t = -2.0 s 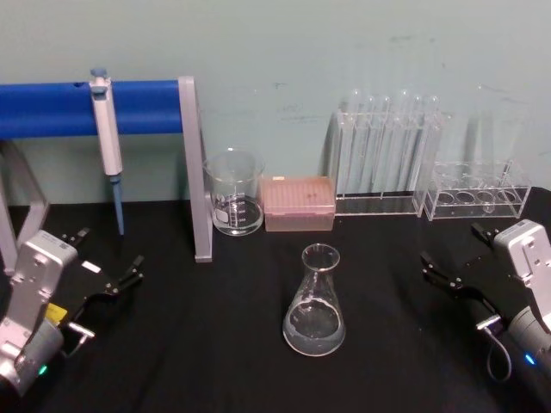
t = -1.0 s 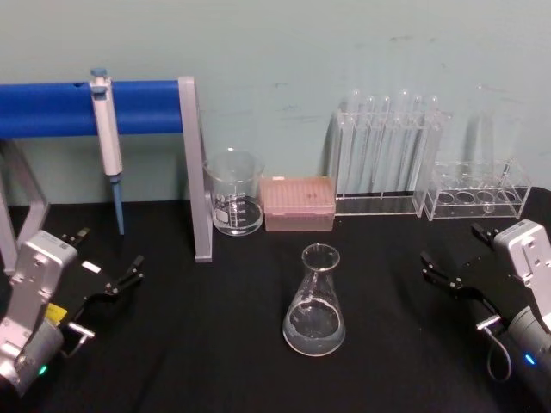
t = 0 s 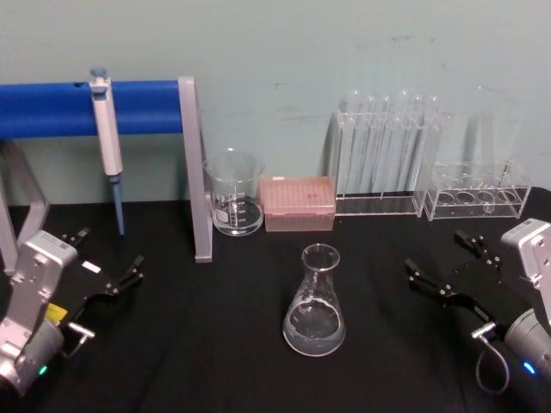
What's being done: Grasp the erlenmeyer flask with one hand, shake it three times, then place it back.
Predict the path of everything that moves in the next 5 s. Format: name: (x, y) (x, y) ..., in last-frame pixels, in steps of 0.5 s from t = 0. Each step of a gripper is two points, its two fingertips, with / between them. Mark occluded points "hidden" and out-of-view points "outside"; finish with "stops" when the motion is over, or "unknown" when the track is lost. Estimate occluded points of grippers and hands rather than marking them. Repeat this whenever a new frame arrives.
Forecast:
glass erlenmeyer flask: (315, 305) (315, 305) (315, 305) (315, 305) (315, 305) (315, 305) (315, 305) (315, 305) (315, 305) (318, 296) (325, 261)
robot's right gripper: (410, 263)/(457, 234) (381, 280)/(424, 249) (355, 295)/(394, 259) (322, 300)/(359, 263) (306, 282)/(347, 250) (292, 281)/(331, 249) (288, 280)/(328, 248) (290, 279)/(326, 249) (298, 271)/(317, 256) (302, 262)/(320, 248) (312, 220)/(332, 207)

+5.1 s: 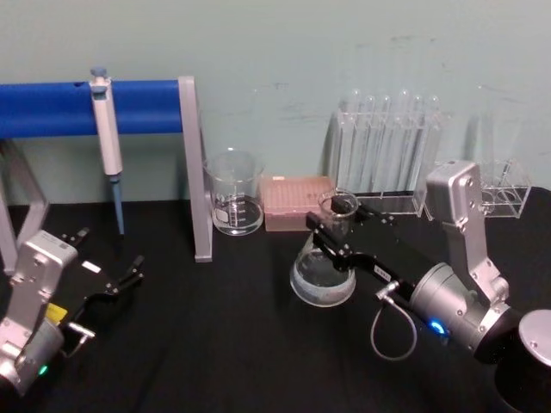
glass erlenmeyer flask: (326, 254) (323, 253) (319, 257) (293, 271) (281, 279) (308, 269) (343, 258) (369, 250) (382, 249) (373, 250) (340, 259)
robot's right gripper: (313, 215)/(334, 202) (317, 212)/(339, 199) (308, 218)/(329, 205) (275, 235)/(295, 220) (260, 243)/(280, 228) (291, 231)/(312, 217) (331, 218)/(353, 206) (356, 211)/(379, 200) (375, 209)/(398, 199) (371, 209)/(394, 199) (323, 218)/(345, 205)

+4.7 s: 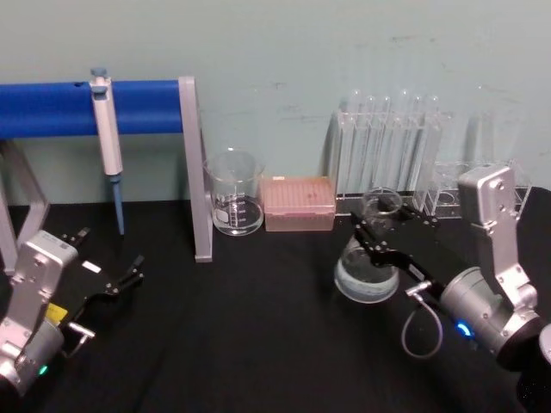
glass erlenmeyer flask: (370, 250) (320, 265) (283, 277) (288, 275) (327, 258) (359, 249) (384, 244) (392, 244) (378, 245) (353, 249) (328, 256)
robot's right gripper: (356, 212)/(379, 201) (297, 224)/(319, 211) (259, 243)/(279, 226) (265, 241)/(285, 225) (312, 220)/(334, 206) (350, 209)/(372, 198) (374, 204)/(397, 194) (385, 204)/(408, 195) (370, 204)/(393, 194) (339, 211)/(361, 200) (312, 218)/(334, 205)

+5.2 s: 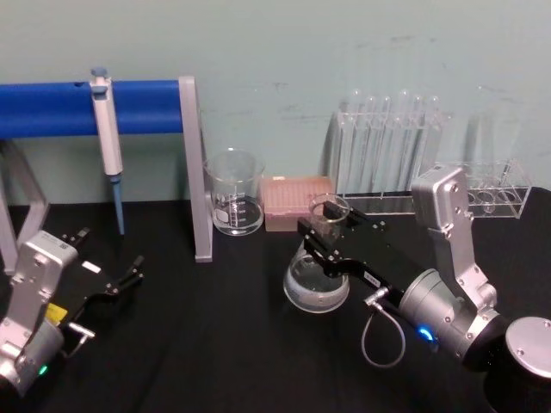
glass erlenmeyer flask: (319, 258) (316, 268) (314, 282) (312, 296) (312, 304) (313, 309) stops
robot's right gripper: (304, 221)/(326, 207) (299, 231)/(320, 218) (297, 245)/(317, 231) (295, 262)/(315, 248) (294, 270)/(314, 256) (296, 274)/(316, 259) (296, 276)/(315, 261) (296, 276)/(315, 261) (290, 281)/(322, 256) (285, 285)/(327, 253) (296, 292)/(338, 259)

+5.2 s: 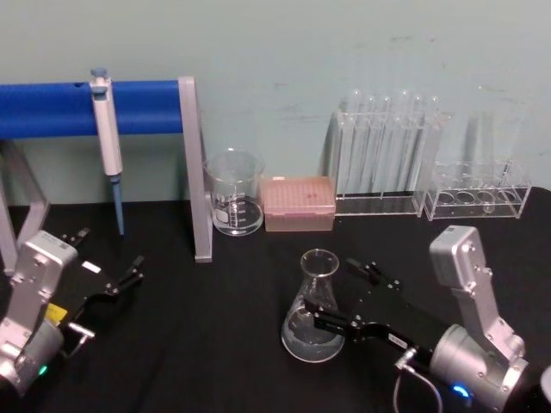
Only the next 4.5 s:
robot's right gripper: (310, 299)/(350, 264) (337, 296)/(378, 261) (381, 262)/(429, 237) stops

